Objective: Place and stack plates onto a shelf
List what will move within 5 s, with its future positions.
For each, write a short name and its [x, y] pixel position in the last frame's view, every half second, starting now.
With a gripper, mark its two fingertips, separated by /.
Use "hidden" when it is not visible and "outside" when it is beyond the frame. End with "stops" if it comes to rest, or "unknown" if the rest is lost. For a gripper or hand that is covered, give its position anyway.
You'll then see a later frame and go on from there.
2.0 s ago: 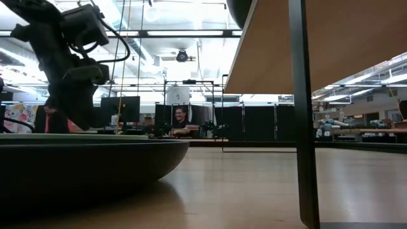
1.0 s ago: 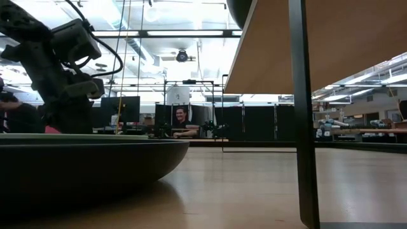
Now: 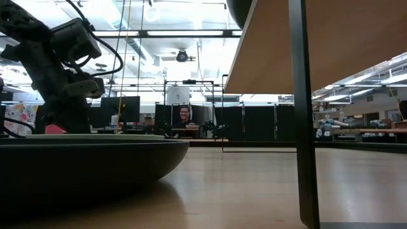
light green plate: [95, 140] [112, 111] [128, 81] [145, 53] [159, 27] [174, 10] [187, 29] [192, 29] [194, 31] [196, 32] [206, 30]
robot's left gripper: [88, 142]/[89, 141] [104, 124]/[105, 124] [115, 88]/[116, 88] [134, 39]/[135, 39] [148, 15]/[148, 15] [152, 18]/[152, 17] [160, 34]/[161, 34] [163, 32]/[164, 32] [164, 32]/[165, 31] [164, 31]/[165, 31] [165, 32]/[170, 28]
robot's right gripper: [367, 44]/[360, 57] [370, 43]/[363, 56] [366, 28]/[359, 45] outside outside outside outside/[230, 8] [224, 16]/[232, 25] [225, 23]/[228, 27] [228, 28]/[228, 29] [227, 28]/[228, 29]

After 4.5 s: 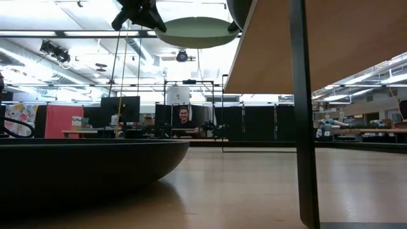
light green plate: [196, 32] [206, 30] [216, 27] hidden hidden hidden hidden hidden hidden hidden hidden
robot's left gripper: [164, 31]/[165, 31] [165, 32]/[170, 28] [166, 32]/[173, 25] [160, 40]/[167, 33] [160, 40]/[166, 33] [160, 40]/[166, 33] [160, 40]/[166, 33] [160, 40]/[166, 33] [160, 40]/[166, 33] [160, 41]/[166, 34] [135, 67]/[140, 59]
robot's right gripper: [228, 28]/[228, 29] [227, 28]/[228, 29] [240, 31]/[240, 32] [261, 15]/[262, 16] [289, 3]/[289, 4] outside/[305, 2] [311, 1]/[311, 5] outside/[311, 6] outside/[311, 12] outside/[306, 16] outside/[306, 16]

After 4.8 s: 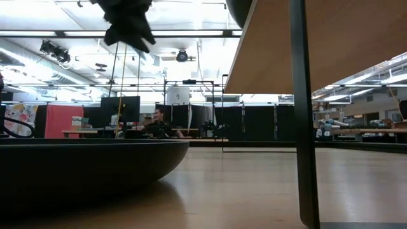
dark gray plate: [64, 172] [64, 172] [64, 172] [64, 172] [64, 172] [62, 161] [57, 121] [53, 137] [48, 114] [58, 71] [69, 29]
robot's left gripper: [149, 51]/[154, 43] [106, 92]/[110, 83] [68, 99]/[70, 82] [30, 119]/[28, 101] [21, 155]/[22, 144] [17, 163]/[18, 155] [15, 163]/[15, 159] [15, 159]/[15, 158] [17, 132]/[17, 131] [23, 80]/[23, 78] [55, 51]/[55, 49]

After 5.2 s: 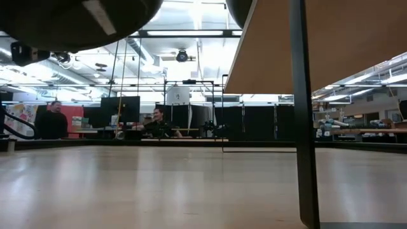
dark gray plate: [73, 11] [114, 18] [156, 25] [174, 30] [182, 32] [187, 29] [191, 30] hidden hidden hidden hidden
robot's left gripper: [76, 49]/[77, 48] [104, 43]/[104, 42] [121, 40]/[122, 39] [140, 39]/[141, 39] [145, 42]/[146, 42] [149, 36]/[150, 35] [151, 35]/[153, 33] [155, 36]/[160, 28] [160, 38]/[164, 28] [160, 38]/[164, 30] [145, 3]/outside
robot's right gripper: outside/[306, 15] outside/[278, 4] outside outside/[223, 8] [214, 10]/[222, 19] [215, 14]/[221, 20] [220, 19]/[220, 20] [224, 22]/[224, 23] [252, 7]/[252, 8] outside outside

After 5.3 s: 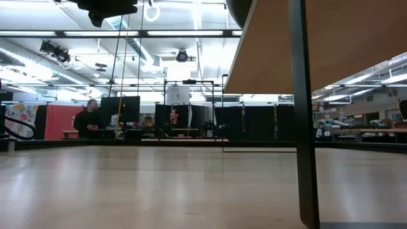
dark rounded dish: [267, 8] [267, 8] [273, 7] stops
robot's left gripper: [137, 9]/[137, 1] [136, 16]/[136, 9] [136, 16]/[136, 8] [136, 16]/[136, 8] [136, 16]/[136, 8] [136, 16]/[136, 8] [136, 16]/[136, 9] outside outside [108, 19]/[105, 13] [101, 15]/[99, 12]
robot's right gripper: outside [308, 17]/[308, 19] [331, 19]/[331, 21] [320, 17]/[320, 18] [311, 13]/[311, 20] outside/[304, 18] [290, 8]/[289, 23] outside outside outside outside

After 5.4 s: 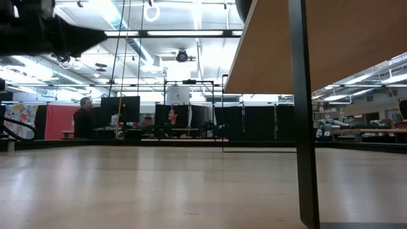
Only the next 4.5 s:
robot's left gripper: [107, 34]/[104, 31] [111, 43]/[109, 40] [111, 45]/[109, 42] [111, 45]/[109, 42] [111, 45]/[109, 43] [111, 61]/[109, 59] [111, 62]/[109, 60] [112, 57]/[110, 55] stops
robot's right gripper: outside outside/[346, 1] [330, 22]/[327, 25] [315, 45]/[313, 46] [314, 52]/[312, 54] [313, 61]/[311, 63] [310, 65]/[309, 67] stops

